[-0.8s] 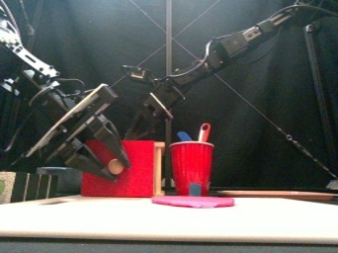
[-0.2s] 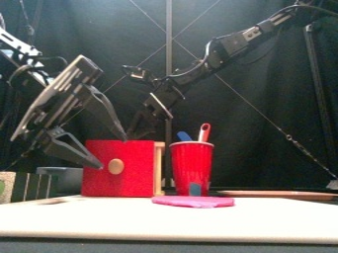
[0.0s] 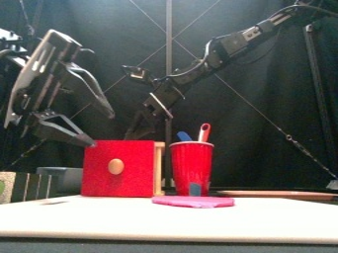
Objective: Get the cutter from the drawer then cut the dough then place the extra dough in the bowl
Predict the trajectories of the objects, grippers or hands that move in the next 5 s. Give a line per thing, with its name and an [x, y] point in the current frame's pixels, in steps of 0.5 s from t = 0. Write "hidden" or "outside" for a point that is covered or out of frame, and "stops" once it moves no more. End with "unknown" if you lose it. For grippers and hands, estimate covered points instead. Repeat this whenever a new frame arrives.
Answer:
metal dough cutter: hidden hidden hidden hidden hidden hidden hidden hidden [123, 144] [136, 124] [149, 102]
robot's left gripper: [87, 118] [83, 68] [75, 62] [73, 63] [70, 68] [69, 70] [67, 75] [66, 78] [63, 84] [64, 85] [64, 87]
robot's right gripper: [142, 150] [140, 141] [138, 111] [133, 119] [131, 127] [128, 137] [128, 150] [126, 143] [123, 123] [130, 90] [186, 76]

